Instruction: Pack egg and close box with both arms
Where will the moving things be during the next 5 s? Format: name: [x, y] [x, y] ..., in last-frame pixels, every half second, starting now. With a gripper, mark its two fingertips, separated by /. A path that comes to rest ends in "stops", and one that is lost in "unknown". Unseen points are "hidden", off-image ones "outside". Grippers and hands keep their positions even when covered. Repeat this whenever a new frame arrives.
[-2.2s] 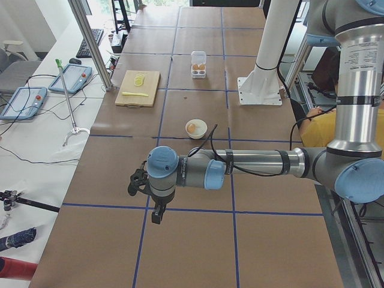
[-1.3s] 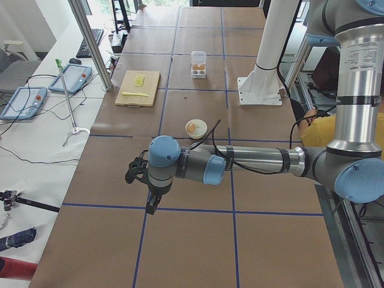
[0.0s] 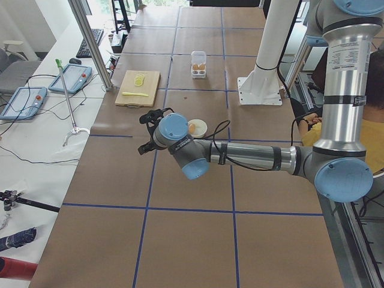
robot's left gripper: [145, 151]/[163, 142] [168, 126]/[183, 118] [180, 121]/[191, 116] [186, 123]/[196, 118] [187, 125]/[197, 121] [188, 127]/[198, 123] [190, 129]/[199, 125] [191, 130]/[199, 126] [192, 128]/[199, 125] [188, 119]/[196, 116] [182, 97]/[189, 92]

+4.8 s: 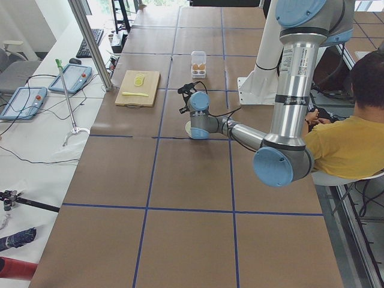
robot's left gripper: [186, 110]/[193, 106] [182, 84]/[188, 80] [189, 72]/[194, 67] [194, 69]/[199, 64] [197, 70]/[202, 65] [196, 71]/[204, 64] [191, 70]/[200, 61] [176, 82]/[186, 72] [139, 103]/[154, 97] [112, 157]/[130, 147] [128, 222]/[141, 201]
robot's right gripper: [191, 7]/[188, 2] [191, 7]/[188, 2] [191, 7]/[188, 2] [191, 7]/[188, 2] [191, 7]/[188, 2] [190, 7]/[188, 2] [190, 7]/[188, 2] [189, 6]/[188, 2] [188, 8]/[188, 3] [189, 16]/[189, 13] [191, 28]/[191, 25]

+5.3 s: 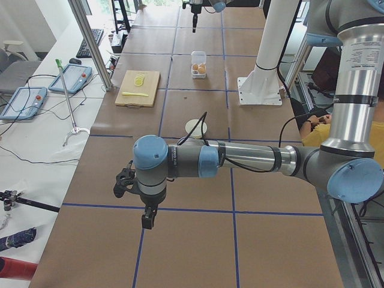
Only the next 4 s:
robot's left gripper: [150, 225]/[158, 201] [154, 215]/[161, 192] [152, 212]/[160, 189] [151, 210]/[159, 187] [145, 207]/[155, 185] [147, 209]/[157, 187] [148, 210]/[158, 188] [151, 212]/[160, 190] [154, 215]/[163, 192]
robot's right gripper: [194, 34]/[194, 32] [199, 46]/[199, 44] [199, 57]/[199, 57] [196, 56]/[196, 56] [190, 42]/[190, 42] [191, 22]/[191, 19] [199, 10]/[199, 4] [204, 9]/[204, 4] [205, 9]/[205, 4]

